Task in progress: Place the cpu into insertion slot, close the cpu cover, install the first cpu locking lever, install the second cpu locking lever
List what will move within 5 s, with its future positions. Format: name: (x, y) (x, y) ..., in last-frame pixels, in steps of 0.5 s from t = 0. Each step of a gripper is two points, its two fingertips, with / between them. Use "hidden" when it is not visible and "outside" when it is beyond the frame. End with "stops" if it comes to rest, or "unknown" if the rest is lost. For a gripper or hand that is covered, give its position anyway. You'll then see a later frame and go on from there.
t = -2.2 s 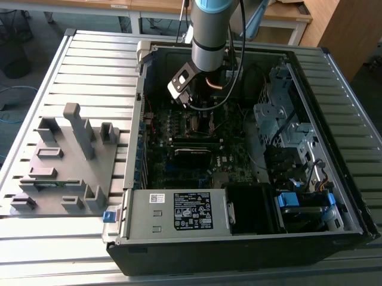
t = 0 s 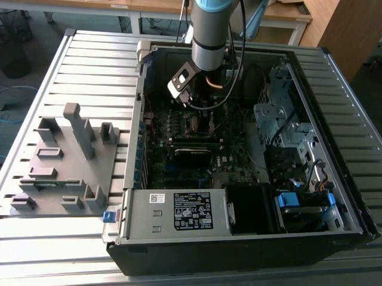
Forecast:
black robot gripper: (201, 132)/(200, 115) (201, 129)/(200, 111) (201, 127)/(201, 110) (201, 125)/(201, 112) (201, 123)/(201, 114) stops

